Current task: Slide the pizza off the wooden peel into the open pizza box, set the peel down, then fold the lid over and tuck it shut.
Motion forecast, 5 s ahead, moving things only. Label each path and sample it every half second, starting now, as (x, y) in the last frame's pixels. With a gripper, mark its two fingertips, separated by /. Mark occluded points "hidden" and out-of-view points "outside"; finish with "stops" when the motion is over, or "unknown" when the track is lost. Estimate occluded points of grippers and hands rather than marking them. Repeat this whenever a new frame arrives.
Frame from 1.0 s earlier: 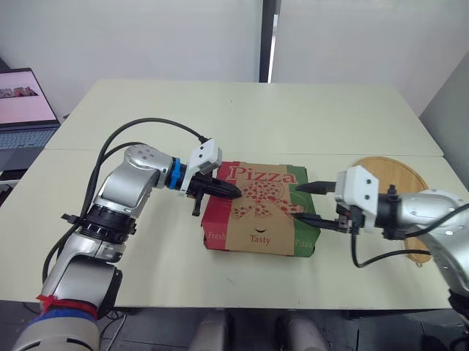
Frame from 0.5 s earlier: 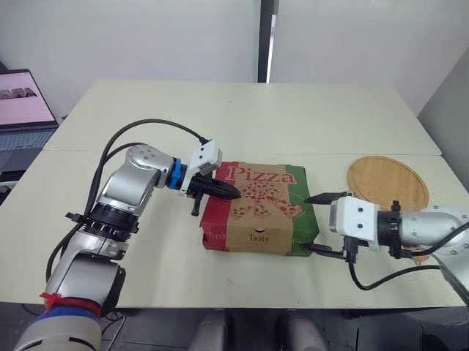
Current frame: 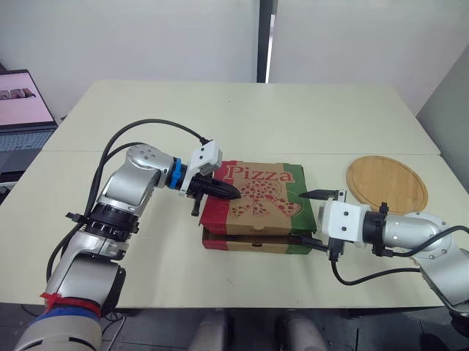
left gripper: (240, 195)/(240, 197) (242, 196)/(241, 198) (242, 196)/(241, 198) (242, 196)/(241, 198) (228, 201)/(227, 203) (214, 205)/(213, 208) (203, 210)/(202, 212) (206, 213)/(204, 216) (215, 209)/(214, 211) (228, 203)/(227, 205) (227, 206)/(226, 208)
right gripper: (298, 195)/(290, 235) (314, 200)/(306, 239) (307, 199)/(299, 239) (300, 198)/(292, 239) (297, 198)/(287, 238) (293, 199)/(283, 237) (289, 199)/(279, 236) (289, 201)/(279, 238) (288, 202)/(278, 238) (288, 202)/(280, 241) (320, 201)/(310, 237)

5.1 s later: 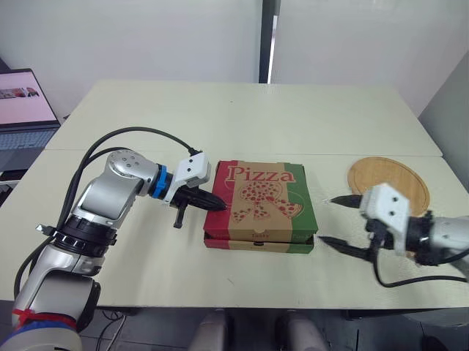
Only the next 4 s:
left gripper: (226, 206)/(226, 208) (225, 205)/(224, 207) (225, 206)/(225, 208) (226, 208)/(225, 210) (226, 209)/(226, 211) (214, 200)/(214, 202) (202, 190)/(202, 192) (139, 225)/(153, 234) (101, 246)/(125, 259)
right gripper: (328, 200)/(317, 236) (322, 230)/(322, 232) (312, 228)/(312, 231) (301, 227)/(301, 230) (291, 226)/(291, 229) (297, 210)/(297, 213) (303, 195)/(303, 197) (401, 216)/(383, 231) (460, 228)/(432, 251)

